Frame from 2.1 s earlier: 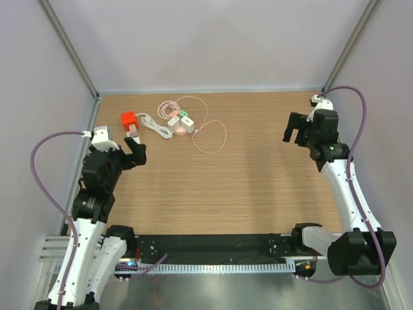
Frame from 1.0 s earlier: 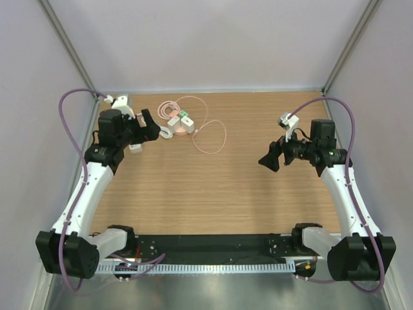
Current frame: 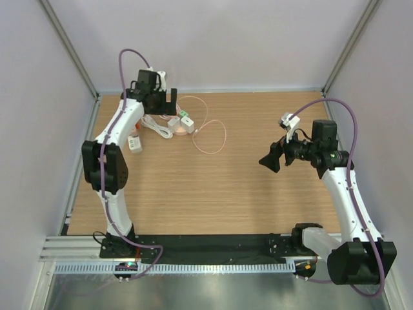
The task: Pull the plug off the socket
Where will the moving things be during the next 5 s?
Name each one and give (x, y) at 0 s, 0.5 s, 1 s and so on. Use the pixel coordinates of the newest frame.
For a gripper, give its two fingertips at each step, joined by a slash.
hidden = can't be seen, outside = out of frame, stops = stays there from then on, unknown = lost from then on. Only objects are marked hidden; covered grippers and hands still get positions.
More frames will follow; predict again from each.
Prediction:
round pink power socket: (180, 127) (180, 127) (180, 127) (181, 127) (181, 127) (184, 127) (195, 137) (204, 145) (205, 144) (208, 143) (214, 144)
white cube adapter: (174, 124) (174, 124) (174, 124) (174, 124) (175, 124) (178, 123) (189, 134) (197, 142) (199, 143) (202, 143) (207, 146)
white cube adapter: (187, 124) (187, 124) (187, 124) (188, 123) (189, 123) (192, 122) (202, 129) (209, 134) (208, 132) (208, 130) (212, 133)
green charger plug: (183, 114) (183, 114) (183, 114) (184, 114) hidden (187, 113) (195, 123) (199, 130) (197, 131) (198, 133) (202, 136)
robot's left gripper: (156, 113)/(177, 114) (161, 122)/(176, 125) (168, 124)/(176, 125) (170, 123)/(177, 125) (170, 126)/(181, 129) (176, 127)/(182, 128) (187, 135)/(193, 135) (195, 146)/(201, 145) (197, 147)/(202, 143) (201, 148)/(205, 143) (206, 150)/(210, 145)
robot's right gripper: (260, 161)/(273, 147) (260, 161)/(273, 147) (260, 161)/(273, 147) (260, 161)/(273, 147) (260, 161)/(273, 147) (260, 161)/(273, 147) (255, 160)/(266, 150) (244, 167)/(252, 157) (234, 174)/(241, 164) (228, 174)/(237, 165) (219, 159)/(233, 160)

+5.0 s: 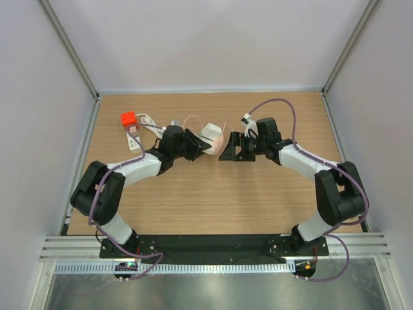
round pink power socket: (214, 143) (217, 148) (218, 148) (219, 148) (218, 148) (218, 147) (218, 147) (227, 147) (239, 144) (237, 145) (235, 146)
white cube adapter: (206, 145) (210, 149) (212, 149) (214, 150) (212, 150) (210, 150) (208, 150) (201, 151) (191, 152) (165, 162) (136, 168)
white cube adapter: (212, 132) (215, 135) (216, 135) (217, 135) (215, 135) (214, 135) (215, 135) (225, 132) (241, 128) (238, 129) (236, 129)
green charger plug: (202, 136) (205, 139) (206, 140) (207, 140) (206, 140) (205, 140) (206, 139) (216, 139) (231, 135) (227, 136) (225, 137)
robot's left gripper: (207, 150)/(210, 145) (211, 154)/(214, 149) (212, 154)/(215, 149) (214, 155)/(217, 150) (212, 155)/(215, 150) (210, 155)/(214, 150) (209, 155)/(213, 151) (204, 154)/(207, 149) (191, 158)/(197, 155) (166, 165)/(172, 162) (134, 171)/(137, 165)
robot's right gripper: (219, 159)/(233, 160) (217, 148)/(229, 152) (218, 144)/(224, 147) (222, 144)/(229, 145) (222, 143)/(228, 144) (221, 143)/(227, 143) (219, 143)/(225, 144) (241, 136)/(247, 138) (245, 137)/(250, 139) (241, 137)/(245, 138) (240, 137)/(244, 138)

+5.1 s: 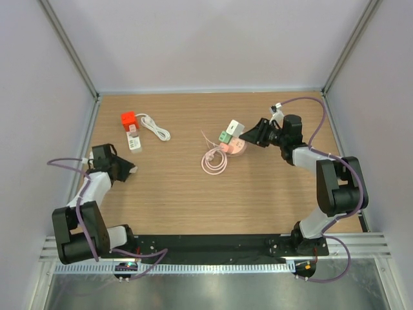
white cube adapter: (236, 129) (235, 129) (234, 129) (233, 131) (233, 131) (233, 131) (232, 132) (228, 134) stops
robot's left gripper: (130, 172)/(133, 166) (121, 179)/(127, 158) (137, 165)/(146, 150) (168, 162)/(181, 154) (190, 163)/(205, 160) (207, 158)/(225, 156) (213, 158)/(226, 144) (216, 154)/(221, 145) (217, 154)/(221, 148) (219, 156)/(224, 147) (221, 155)/(224, 150)
robot's right gripper: (240, 136)/(244, 138) (240, 137)/(243, 138) (239, 138)/(242, 139) (238, 139)/(241, 141) (237, 139)/(240, 141) (237, 139)/(240, 141) stops

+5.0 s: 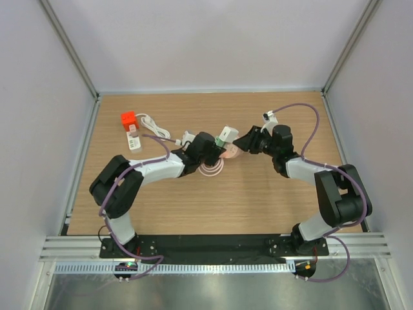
round pink power socket: (230, 150) (228, 149) (228, 149) (236, 147) (243, 145) (253, 138) (261, 129) (261, 131) (256, 135) (248, 141) (242, 146)
white cube adapter: (228, 135) (227, 133) (228, 134) (234, 133) (241, 129) (252, 121) (261, 111) (261, 113) (254, 118) (245, 125) (238, 130)
pink charger plug with thin cable: (220, 153) (218, 152) (216, 152) (220, 154) (186, 165) (150, 178) hidden (136, 186) stops
green charger plug: (219, 142) (216, 140) (216, 138) (225, 140) (232, 138) (242, 131) (251, 123) (252, 126) (246, 131) (238, 138) (232, 143)
robot's left gripper: (221, 155)/(224, 150) (219, 154)/(221, 149) (217, 153)/(221, 149) (223, 155)/(226, 149) (198, 157)/(202, 153) (140, 179)/(143, 174) (130, 184)/(134, 178) (132, 188)/(136, 181) (130, 195)/(141, 180) (145, 174)/(157, 160) (184, 161)/(198, 155)
robot's right gripper: (235, 142)/(239, 142) (233, 140)/(239, 139) (234, 140)/(239, 139) (243, 137)/(249, 136) (257, 132)/(262, 133) (255, 131)/(259, 132) (273, 110)/(275, 112) (270, 117)/(272, 119) (263, 121)/(265, 123) (254, 127)/(256, 129) (246, 133)/(248, 134)

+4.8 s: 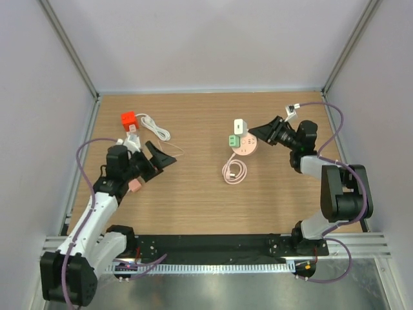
round pink power socket: (245, 143) (239, 148) (239, 149) (239, 149) (235, 151) (227, 154) (221, 148) (218, 146) (216, 146) (216, 148) (217, 149)
white cube adapter: (241, 128) (235, 133) (234, 134) (234, 134) (230, 136) (223, 140) (216, 133) (213, 132) (211, 133) (207, 136) (206, 138)
green charger plug: (234, 141) (229, 146) (229, 146) (228, 147) (228, 147) hidden hidden hidden hidden hidden (206, 155)
robot's left gripper: (163, 169)/(175, 159) (202, 155)/(219, 150) (217, 152)/(234, 150) (220, 146)/(232, 145) (226, 145)/(232, 145) (216, 154)/(221, 153) (209, 144)/(215, 143) (206, 142)/(212, 141) (205, 145)/(211, 144) (205, 149)/(210, 147) (202, 155)/(206, 152)
robot's right gripper: (250, 130)/(252, 131) (244, 135)/(246, 136) (242, 136)/(245, 138) (242, 136)/(245, 138) (242, 136)/(245, 138) (237, 134)/(244, 138) (226, 141)/(233, 144) (218, 148)/(223, 149) (219, 150)/(222, 150) stops

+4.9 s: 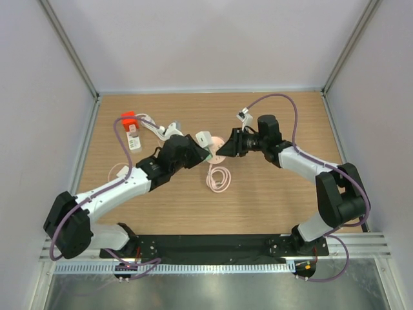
round pink power socket: (216, 150) (228, 144) (241, 138) (238, 138) (237, 138) (229, 144) (223, 149) (223, 150) (223, 149) (220, 148) (218, 149)
white cube adapter: (204, 139) (218, 132) (231, 126) (229, 126) (228, 126) (218, 133) (212, 141) (212, 143) (212, 142) (209, 141) (206, 142)
green charger plug: (206, 155) hidden hidden (148, 191) stops
robot's left gripper: (202, 155)/(207, 152) (189, 159)/(194, 156) (165, 174)/(171, 171) (145, 192)/(149, 187) (140, 199)/(153, 183) (167, 171)/(180, 161) (202, 148)/(215, 138) (204, 150)/(218, 138) (212, 146)/(217, 142) (208, 145)/(213, 141) (206, 147)/(211, 143)
robot's right gripper: (219, 152)/(223, 151) (239, 141)/(245, 141) (241, 140)/(246, 141) (239, 140)/(243, 140) (238, 140)/(242, 141) (231, 146)/(234, 146) (224, 152)/(228, 151) (224, 152)/(228, 151) (224, 152)/(229, 151) (223, 149)/(228, 147) (222, 150)/(227, 148)

